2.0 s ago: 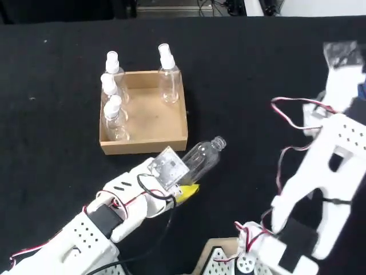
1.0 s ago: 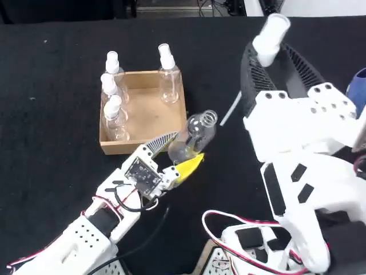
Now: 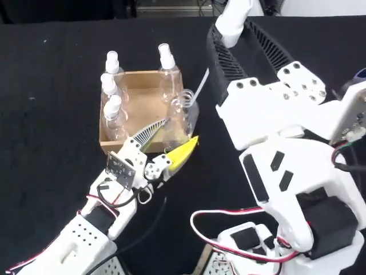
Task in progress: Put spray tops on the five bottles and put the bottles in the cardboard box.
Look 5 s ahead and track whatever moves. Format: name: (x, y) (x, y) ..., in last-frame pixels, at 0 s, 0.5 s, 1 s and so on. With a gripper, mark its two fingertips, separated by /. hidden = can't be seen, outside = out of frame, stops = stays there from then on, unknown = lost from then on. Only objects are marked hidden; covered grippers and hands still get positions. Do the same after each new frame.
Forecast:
clear plastic bottle: (180, 121) (180, 121) (180, 121) (180, 121) (180, 122) (185, 124) (187, 126) (193, 129) (199, 132) (197, 131) (199, 133)
white spray top: (230, 27) (217, 22) (200, 48) (184, 89) (184, 91) (189, 93) (192, 94) (203, 96) (210, 99) (201, 102) (207, 102)
left gripper: (169, 118)/(198, 136) (169, 118)/(198, 136) (169, 118)/(198, 136) (169, 118)/(198, 136) (169, 118)/(198, 136) (173, 120)/(202, 139) (174, 122)/(204, 141) (179, 125)/(208, 145) (183, 128)/(211, 149) (182, 128)/(210, 148) (184, 130)/(212, 151)
right gripper: (214, 24)/(243, 19) (202, 18)/(230, 13) (188, 49)/(214, 42) (174, 81)/(210, 65) (168, 133)/(203, 115) (170, 130)/(216, 108) (172, 127)/(222, 104) (181, 129)/(230, 108) (182, 129)/(223, 111) (181, 129)/(213, 110) (185, 129)/(220, 108)

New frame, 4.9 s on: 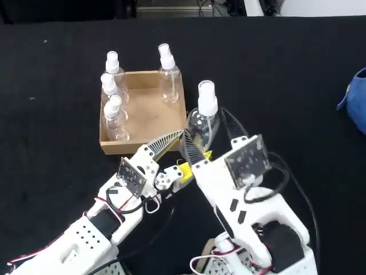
clear plastic bottle: (200, 133) (199, 132) (197, 135) (200, 134) (215, 128) (229, 114) (216, 101) (189, 94) (176, 100) (173, 109) (173, 109)
white spray top: (208, 102) (206, 104) (196, 109) (200, 108) (220, 100) (239, 89) (227, 76) (197, 66) (179, 70) (174, 80) (174, 80)
left gripper: (185, 130)/(212, 151) (184, 130)/(212, 151) (182, 129)/(210, 149) (182, 130)/(211, 151) (182, 133)/(214, 161) (184, 150)/(207, 172) (168, 175)/(181, 188) (124, 179)/(139, 185) (84, 180)/(102, 182) (75, 178)/(94, 179) (75, 177)/(93, 178)
right gripper: (185, 129)/(221, 108) (184, 127)/(217, 108) (179, 129)/(209, 108) (183, 127)/(213, 108) (203, 120)/(233, 106) (217, 104)/(250, 93) (202, 95)/(237, 80) (176, 87)/(206, 73) (162, 92)/(189, 81) (159, 101)/(185, 90) (158, 100)/(184, 89)

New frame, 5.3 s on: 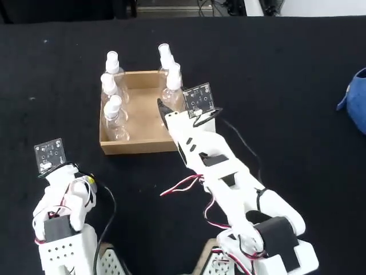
clear plastic bottle: (173, 107) (171, 112) (168, 113) (168, 114) (167, 114) (167, 117) stops
white spray top: (174, 79) (172, 85) (167, 86) (169, 86) (167, 89) (165, 95) (165, 98) stops
left gripper: (74, 178)/(93, 178) (74, 178)/(93, 178) (74, 178)/(93, 178) (74, 178)/(93, 178) (74, 178)/(93, 178) (74, 178)/(93, 178) (74, 178)/(93, 178) (75, 179)/(94, 180) (84, 182)/(102, 185) (95, 186)/(113, 189) (100, 188)/(117, 191)
right gripper: (158, 99)/(184, 88) (157, 104)/(181, 92) (153, 105)/(178, 93) (153, 105)/(179, 93) (152, 108)/(182, 95) (155, 111)/(187, 95) (164, 122)/(195, 107) (199, 128)/(217, 121) (214, 148)/(228, 145) (223, 173)/(236, 170) (227, 184)/(239, 181)

